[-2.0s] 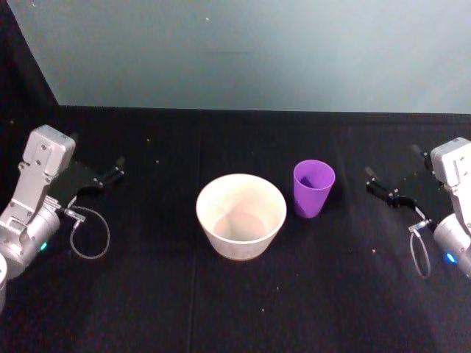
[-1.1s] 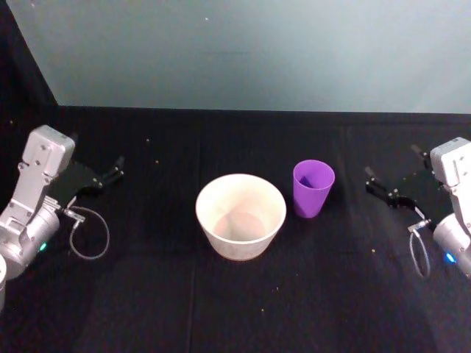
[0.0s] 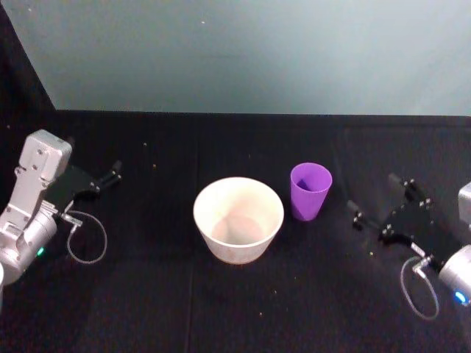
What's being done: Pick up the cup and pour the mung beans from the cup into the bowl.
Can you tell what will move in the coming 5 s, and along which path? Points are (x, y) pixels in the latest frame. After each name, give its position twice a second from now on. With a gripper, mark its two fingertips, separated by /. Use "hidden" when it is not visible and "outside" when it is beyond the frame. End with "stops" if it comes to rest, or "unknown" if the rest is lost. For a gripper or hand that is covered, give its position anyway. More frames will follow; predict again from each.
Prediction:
purple cup: (312, 188) (312, 188) (312, 188) (312, 188) (309, 188) (310, 189) (318, 181) (343, 144) (361, 116) (367, 107) (374, 97)
robot's right gripper: (350, 202)/(389, 176) (316, 214)/(349, 187) (296, 198)/(328, 175) (288, 188)/(320, 165) (286, 187)/(319, 164) (289, 184)/(315, 166) (296, 176)/(321, 158) (321, 134)/(349, 115) (339, 99)/(370, 79) (346, 90)/(378, 69) (345, 90)/(377, 70)

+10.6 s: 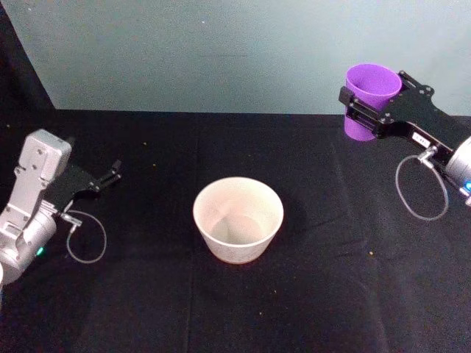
purple cup: (370, 100) (370, 100) (370, 100) (372, 100) (373, 99) (374, 99) (374, 98) (372, 98) (368, 97) (350, 100) (313, 116)
robot's right gripper: (345, 91)/(377, 70) (345, 91)/(377, 70) (345, 91)/(377, 70) (345, 91)/(377, 70) (345, 91)/(377, 70) (345, 91)/(377, 70) (345, 91)/(377, 70) (345, 91)/(377, 70) (345, 90)/(377, 70) (323, 84)/(354, 62) (286, 123)/(310, 92)

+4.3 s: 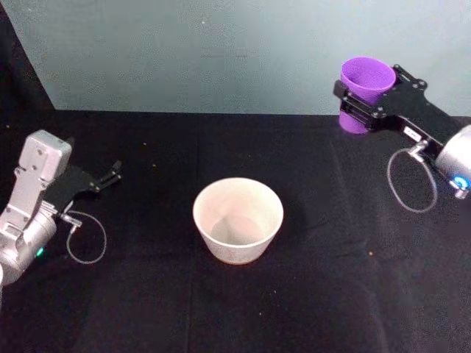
purple cup: (364, 93) (327, 110) (296, 125) (287, 139) (283, 149) (282, 153) (280, 155) (279, 154) (279, 151) (278, 150) (275, 151)
green mung beans: hidden hidden hidden hidden (278, 163) (274, 166) (266, 172) (257, 188) (247, 210) (240, 224) (239, 227)
robot's right gripper: (338, 83)/(370, 62) (292, 109)/(319, 80) (277, 136)/(297, 102) (269, 156)/(279, 120) (266, 166)/(268, 132) (261, 174)/(259, 143) (260, 171)/(255, 143) (260, 170)/(253, 144) (259, 165)/(250, 141) (260, 164)/(248, 142) (258, 167)/(243, 148)

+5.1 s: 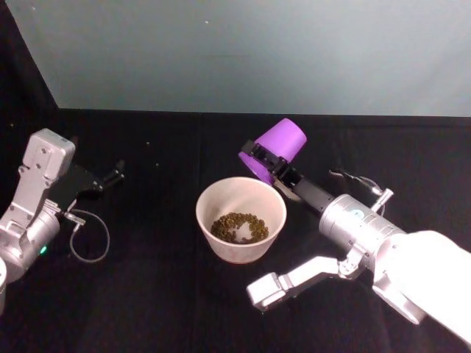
purple cup: (274, 151) (281, 145) (298, 143) (310, 147) (311, 166) (310, 183) (318, 186) (327, 182) (331, 189) (329, 194) (326, 197)
robot's right gripper: (257, 167)/(241, 149) (262, 162)/(251, 141) (281, 149)/(296, 113) (287, 162)/(310, 128) (290, 177)/(314, 145) (289, 190)/(312, 159) (295, 191)/(319, 162) (307, 179)/(331, 155) (313, 184)/(335, 165) (307, 192)/(330, 171) (304, 194)/(327, 173)

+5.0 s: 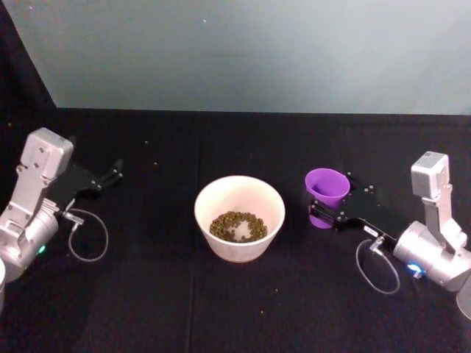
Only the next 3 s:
robot's right gripper: (304, 194)/(327, 173) (303, 194)/(333, 167) (332, 159)/(370, 134) (370, 145)/(415, 126) stops

